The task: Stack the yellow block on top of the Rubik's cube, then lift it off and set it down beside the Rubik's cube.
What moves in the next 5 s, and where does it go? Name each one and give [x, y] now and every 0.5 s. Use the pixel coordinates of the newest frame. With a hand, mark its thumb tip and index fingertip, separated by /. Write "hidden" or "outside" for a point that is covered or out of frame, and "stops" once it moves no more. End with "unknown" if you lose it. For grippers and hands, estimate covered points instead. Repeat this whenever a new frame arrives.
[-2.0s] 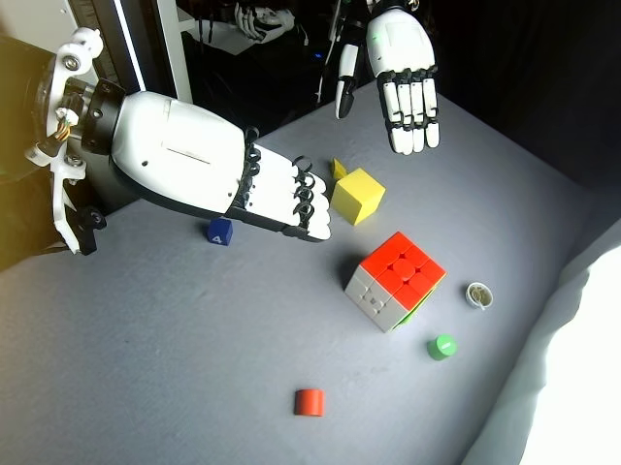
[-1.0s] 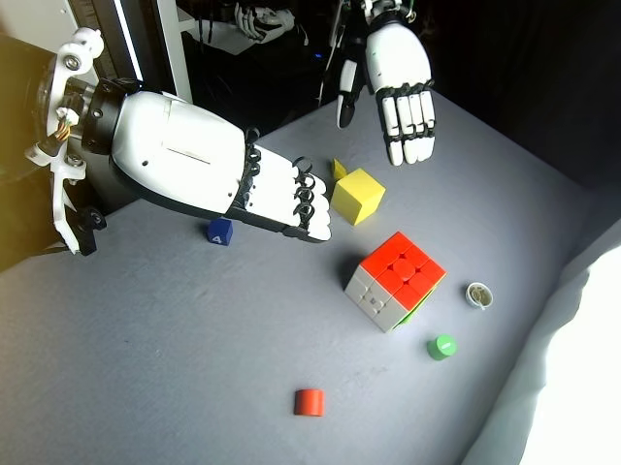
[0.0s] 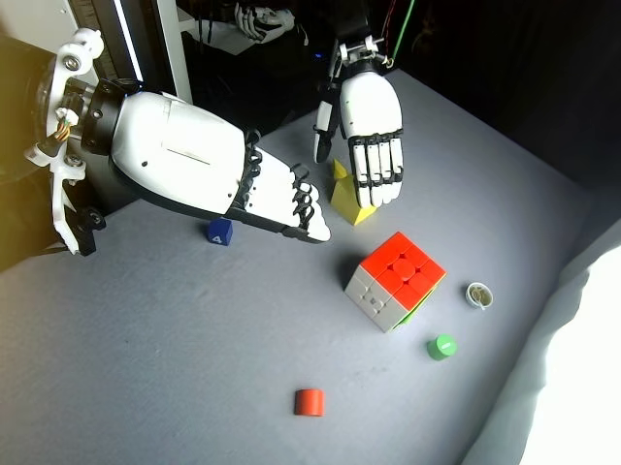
yellow block: [358, 197] [358, 197] [355, 196] [352, 194] [351, 190] [362, 194] [385, 195] [412, 194] [420, 198] [410, 211] [401, 231]
right robot hand: [319, 162]/[365, 206] [331, 171]/[378, 214] [328, 176]/[369, 220] [337, 180]/[368, 219] [340, 178]/[366, 212] [351, 179]/[379, 216] [375, 177]/[403, 218] [402, 175]/[432, 219] [411, 178]/[438, 225] [402, 191]/[425, 240] [393, 209]/[414, 262]

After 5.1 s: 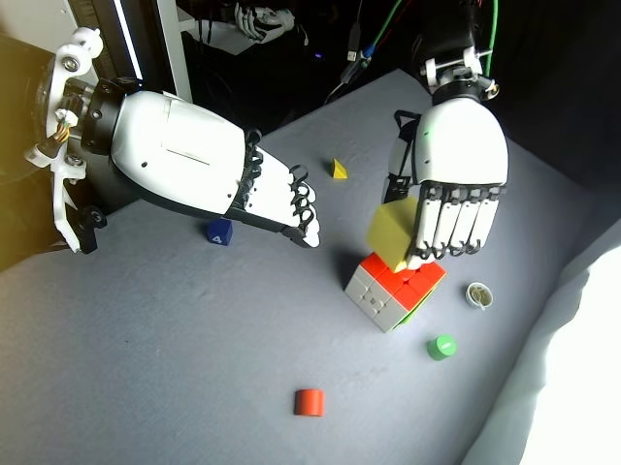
yellow block: [399, 235] [407, 246] [410, 251] [413, 256] [413, 258] [414, 260] [416, 256] stops
left robot hand: [262, 181]/[311, 198] [262, 181]/[310, 198] [262, 181]/[310, 198] [262, 181]/[309, 198] [262, 182]/[309, 199] [262, 182]/[309, 199] [246, 200]/[290, 219] [261, 204]/[310, 229] [282, 204]/[348, 237] [324, 210]/[403, 244] [381, 214]/[466, 247]
right robot hand: [391, 213]/[412, 266] [396, 224]/[421, 278] [399, 229]/[426, 284] [400, 234]/[431, 290] [395, 237]/[436, 299] [391, 241]/[441, 307] [376, 226]/[450, 301] [363, 215]/[463, 299] [374, 204]/[489, 284] [380, 183]/[488, 248] [363, 155]/[451, 211]

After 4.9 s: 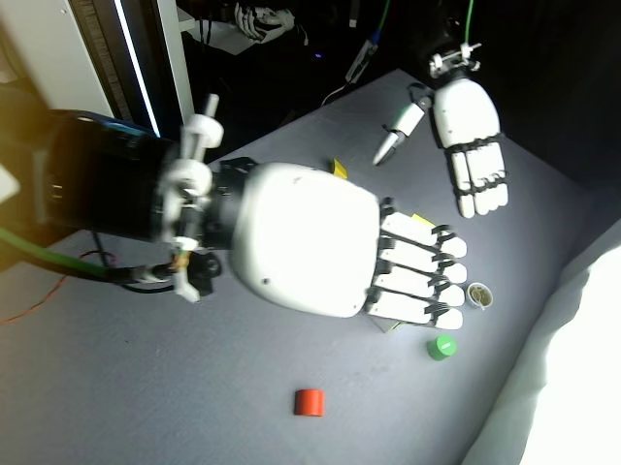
left robot hand: [374, 215]/[461, 248] [409, 214]/[488, 246] [432, 221]/[520, 255] [412, 216]/[499, 246] [412, 222]/[498, 246] [412, 228]/[496, 246] [409, 229]/[492, 245] [408, 231]/[492, 246] [402, 235]/[488, 252] [400, 238]/[487, 254] [397, 242]/[466, 254]
right robot hand: [376, 163]/[468, 216] [315, 124]/[381, 192] [267, 89]/[297, 167] [259, 79]/[271, 151] [256, 77]/[265, 148] [252, 76]/[259, 145] [253, 76]/[265, 149] [253, 76]/[267, 150] [254, 76]/[272, 153] [287, 107]/[313, 178] [313, 128]/[343, 193]

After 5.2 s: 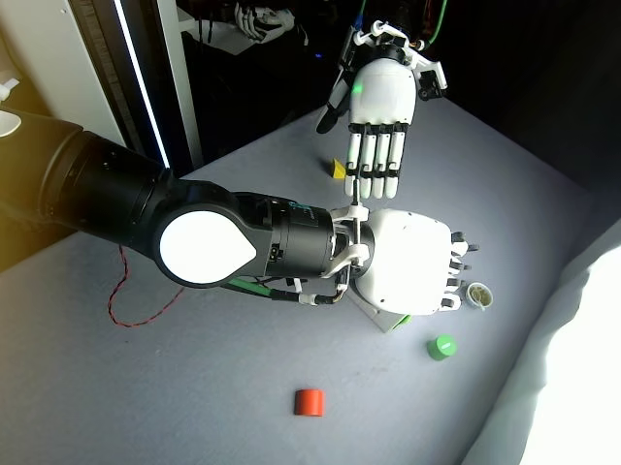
yellow block: hidden hidden hidden [283, 223] [276, 234] [276, 253] [277, 261] stops
left robot hand: [395, 244]/[452, 254] [363, 222]/[427, 232] [309, 204]/[377, 212] [262, 212]/[319, 225] [251, 229]/[301, 242] [251, 247]/[299, 263] [251, 255]/[299, 271] [254, 247]/[311, 277] [255, 209]/[324, 282] [270, 193]/[351, 290] [267, 184]/[367, 284]
right robot hand: [319, 132]/[349, 195] [322, 134]/[354, 195] [322, 135]/[355, 196] [320, 135]/[357, 196] [322, 136]/[360, 197] stops

